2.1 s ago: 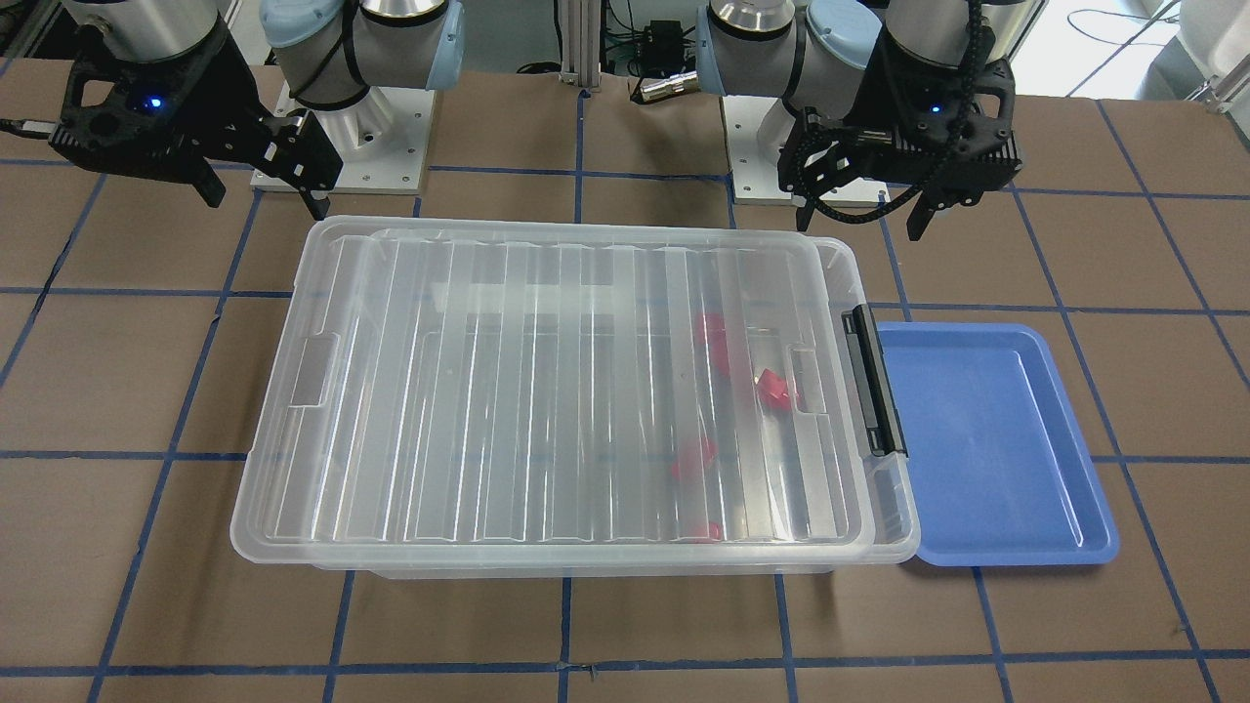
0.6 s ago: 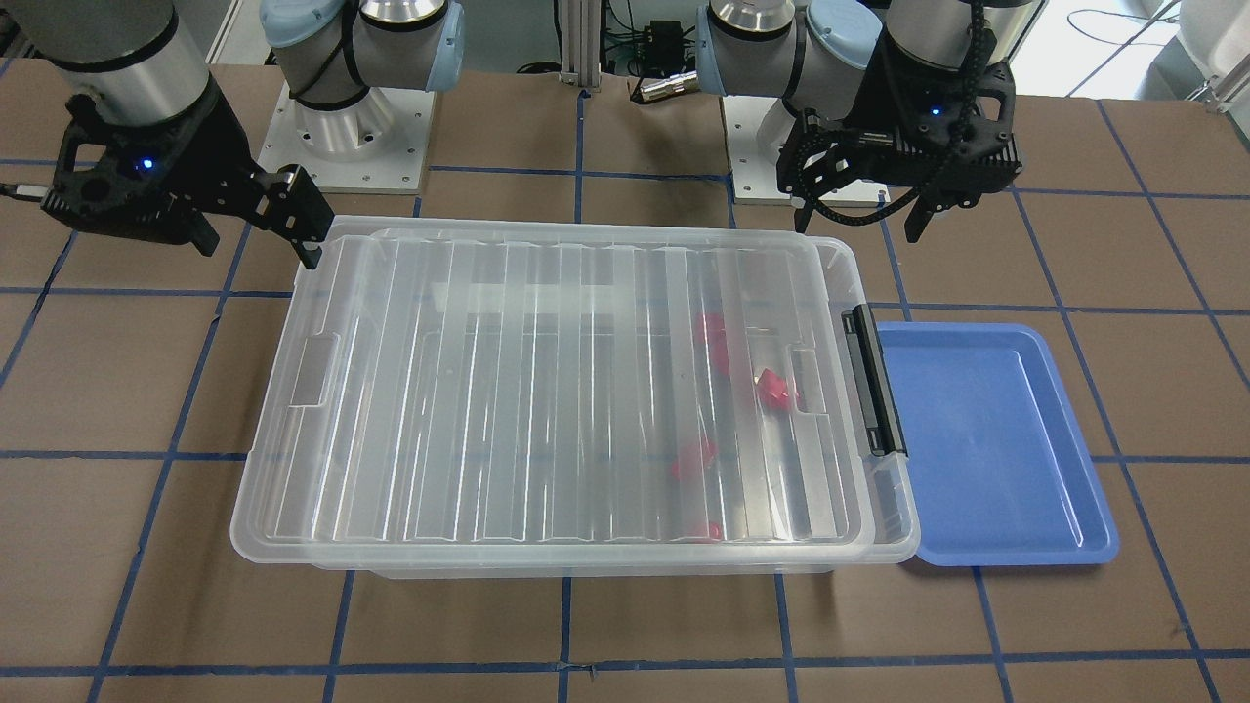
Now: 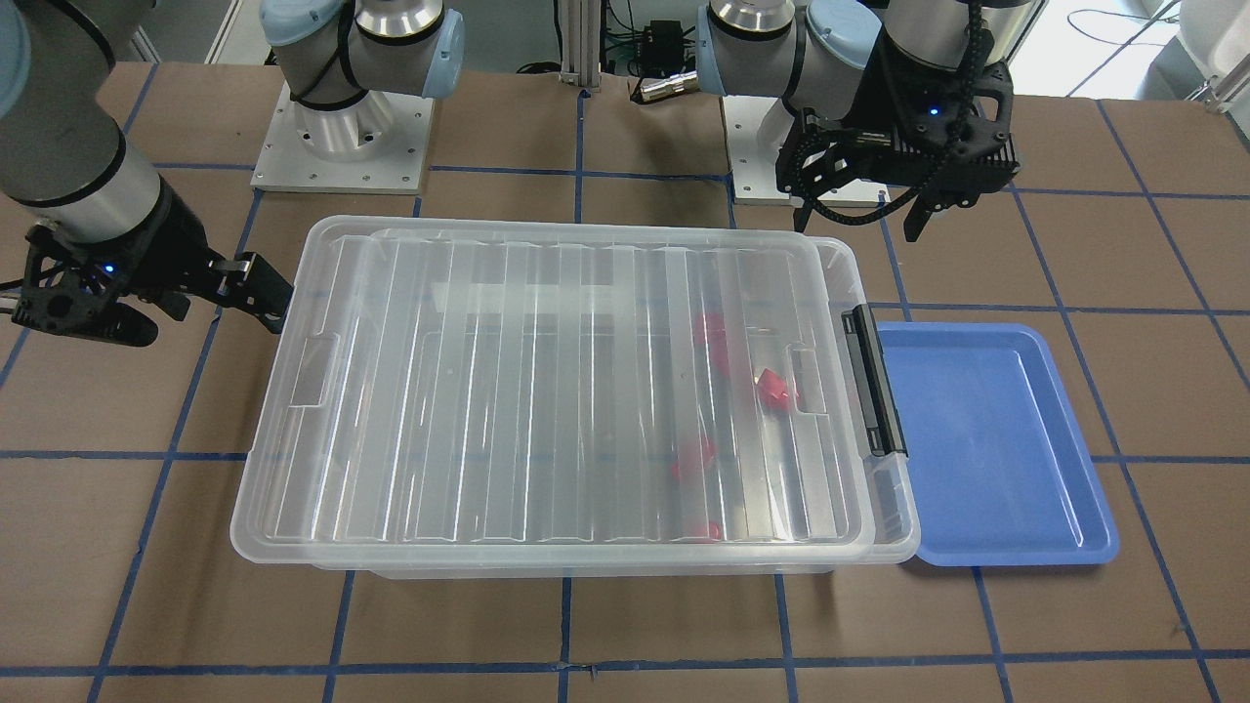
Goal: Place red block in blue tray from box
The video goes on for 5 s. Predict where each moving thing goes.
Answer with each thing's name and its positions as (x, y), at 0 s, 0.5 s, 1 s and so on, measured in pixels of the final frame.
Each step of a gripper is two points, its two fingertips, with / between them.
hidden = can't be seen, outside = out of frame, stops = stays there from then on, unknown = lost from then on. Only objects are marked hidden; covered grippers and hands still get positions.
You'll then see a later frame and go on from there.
clear plastic box lid: (559, 385) (559, 385) (559, 385) (559, 385) (545, 385) (511, 385) (483, 384) (455, 383) (438, 382) (427, 380) (418, 379)
robot's left gripper: (903, 234)/(803, 225) (902, 233)/(802, 224) (902, 233)/(802, 225) (901, 233)/(801, 224) (902, 233)/(802, 224) (904, 232)/(803, 224) (904, 232)/(803, 224) (904, 232)/(804, 223) (915, 237)/(815, 231) (908, 250)/(811, 247) (835, 275)/(750, 281)
robot's right gripper: (277, 322)/(189, 310) (288, 355)/(203, 345) (294, 372)/(211, 362) (298, 376)/(216, 366) (274, 382)/(191, 372) (247, 382)/(165, 372) (210, 381)/(127, 370) (184, 379)/(101, 370) (154, 371)/(68, 362) (145, 368)/(58, 360) (137, 357)/(48, 348)

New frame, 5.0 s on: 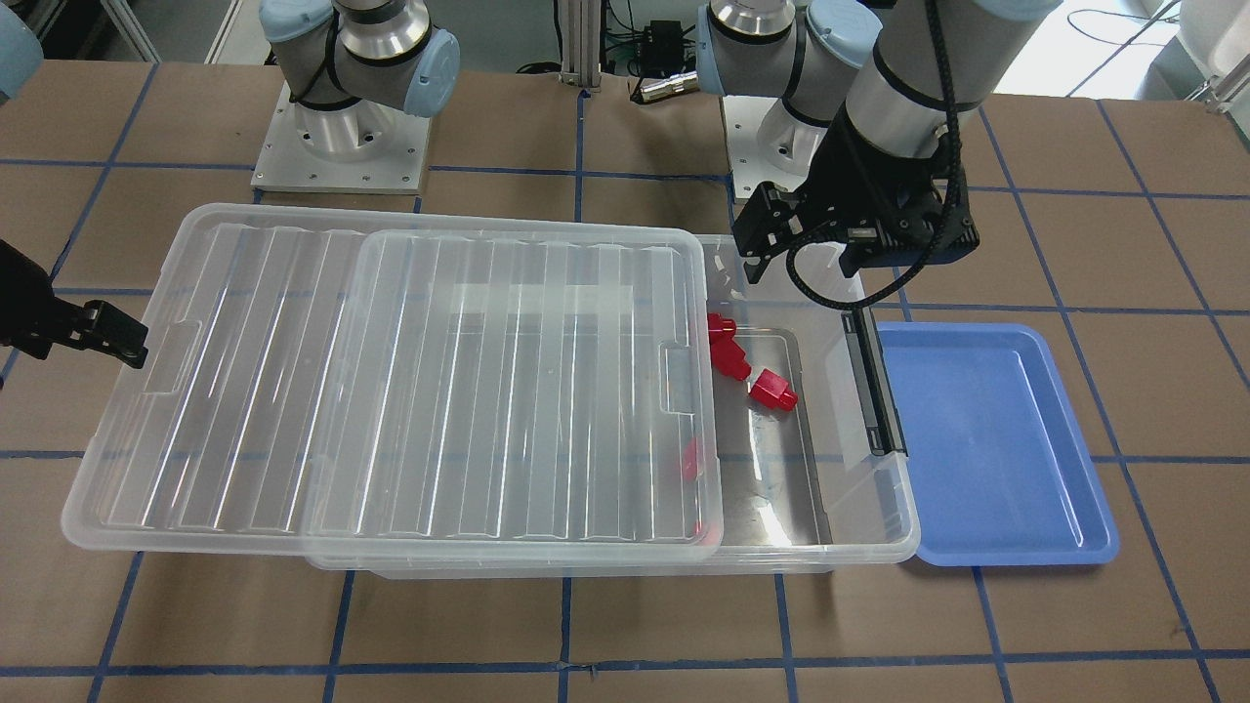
red block: (730, 361) (730, 361) (730, 361) (730, 361) (730, 361) (730, 361) (730, 361) (730, 361) (731, 361) (767, 346) (804, 331)
robot's left gripper: (841, 270)/(755, 275) (798, 303)/(729, 323) (782, 322)/(723, 350) (785, 314)/(730, 346) (784, 313)/(731, 346) (766, 322)/(715, 354) (762, 333)/(712, 365) (757, 340)/(709, 371) (743, 356)/(713, 375) (741, 361)/(723, 373) (772, 345)/(750, 356)
robot's right gripper: (137, 358)/(48, 349) (130, 305)/(36, 295) (128, 261)/(30, 249) (133, 254)/(34, 243) (145, 238)/(45, 227) (176, 243)/(78, 229) (181, 244)/(83, 230) (183, 245)/(86, 231) (190, 242)/(92, 229) (228, 243)/(129, 234) (228, 244)/(128, 236)

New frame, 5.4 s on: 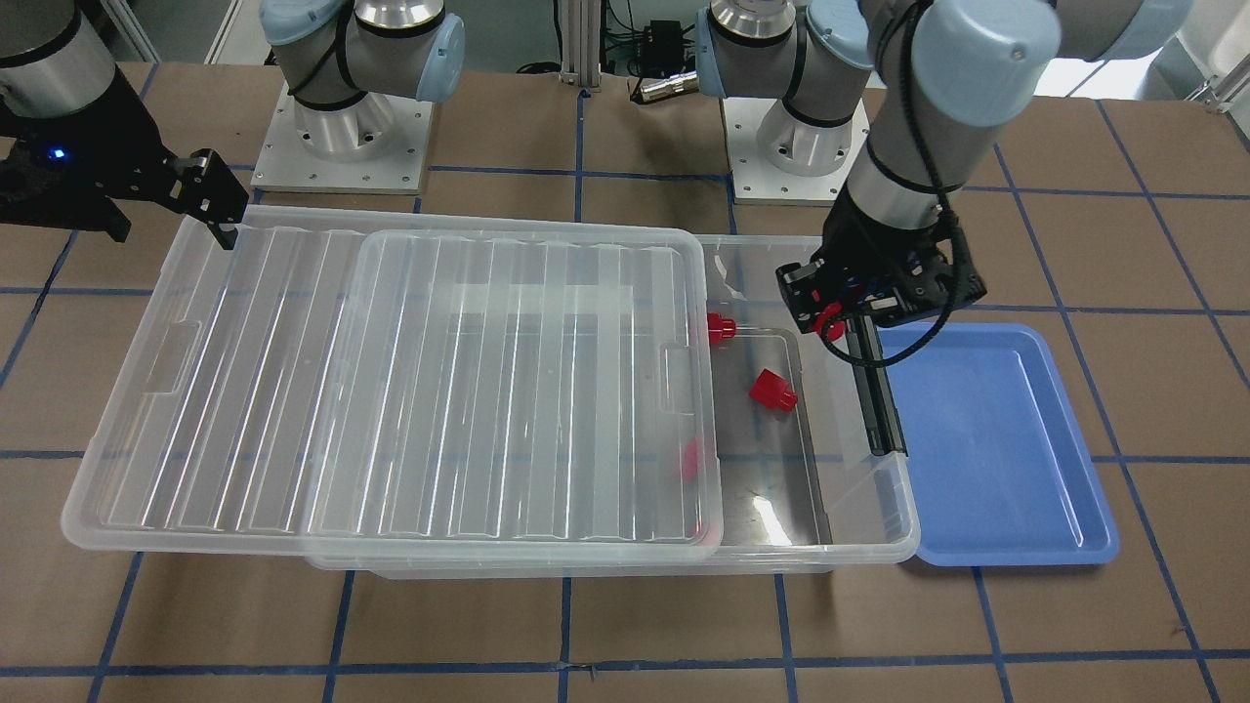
red block: (830, 320) (958, 374) (1035, 413) (1017, 426) (1000, 438) (988, 447) stops
robot's left gripper: (831, 321)/(803, 329) (985, 357)/(954, 359) (1043, 428)/(1016, 427) (1014, 445)/(989, 444) (1004, 442)/(978, 441) (1061, 418)/(992, 420) (1006, 345)/(919, 354) (888, 279)/(790, 279) (931, 220)/(829, 218) (967, 220)/(865, 219) (939, 235)/(840, 235)
robot's right gripper: (228, 242)/(128, 234) (228, 239)/(128, 231) (229, 239)/(129, 231) (229, 239)/(129, 231) (229, 240)/(130, 231) (229, 237)/(129, 229) (184, 246)/(85, 234) (103, 269)/(8, 254) (63, 307)/outside (102, 314)/(20, 304) (134, 320)/(51, 313)

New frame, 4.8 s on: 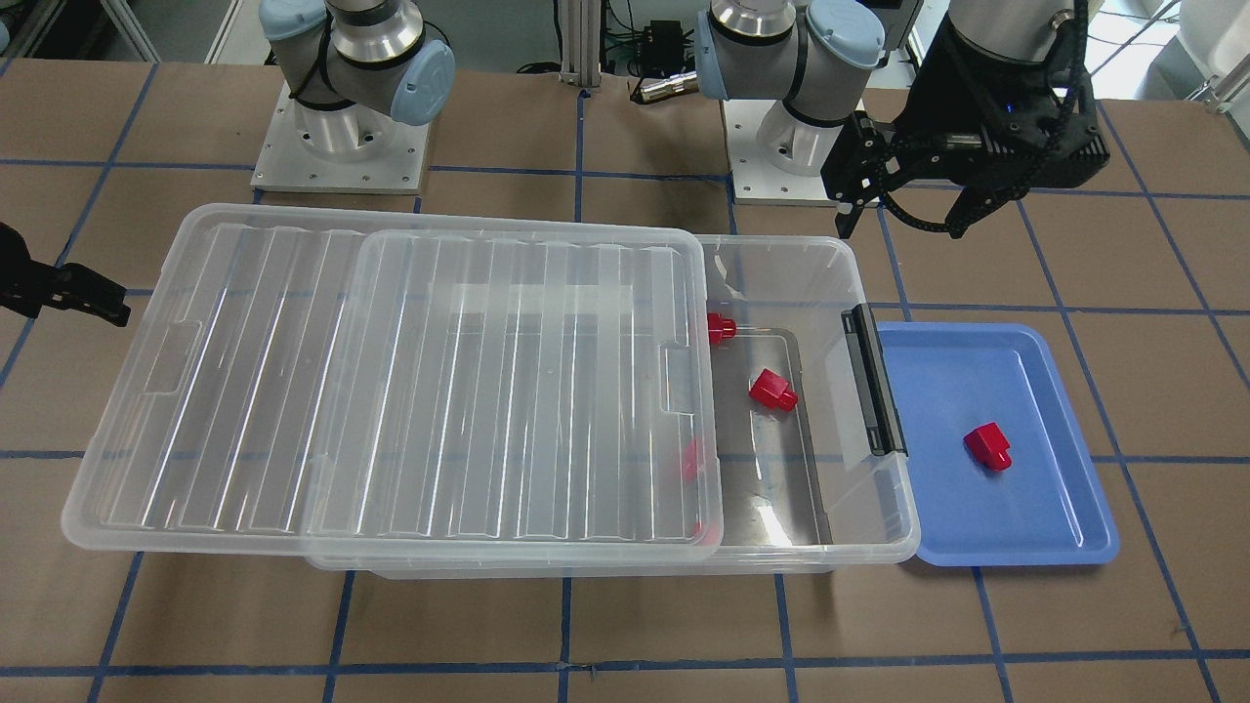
clear plastic box lid: (418, 379) (437, 380) (456, 380) (480, 382) (519, 385) (547, 387) stops
robot's left gripper: (946, 231)/(846, 231) (925, 242)/(829, 242) (922, 245)/(828, 245) (922, 246)/(828, 246) (922, 246)/(828, 247) (922, 246)/(828, 246) (922, 248)/(827, 248) (922, 248)/(827, 247) (922, 247)/(827, 247) (924, 246)/(829, 246) (938, 247)/(842, 248)
robot's right gripper: (121, 317)/(39, 309) (148, 321)/(65, 316) (173, 322)/(90, 319) (204, 329)/(119, 328) (242, 334)/(157, 333) (267, 335)/(183, 335) (275, 335)/(191, 336) (277, 334)/(192, 336) (257, 318)/(167, 319) (244, 225)/(145, 222) (314, 203)/(216, 199)

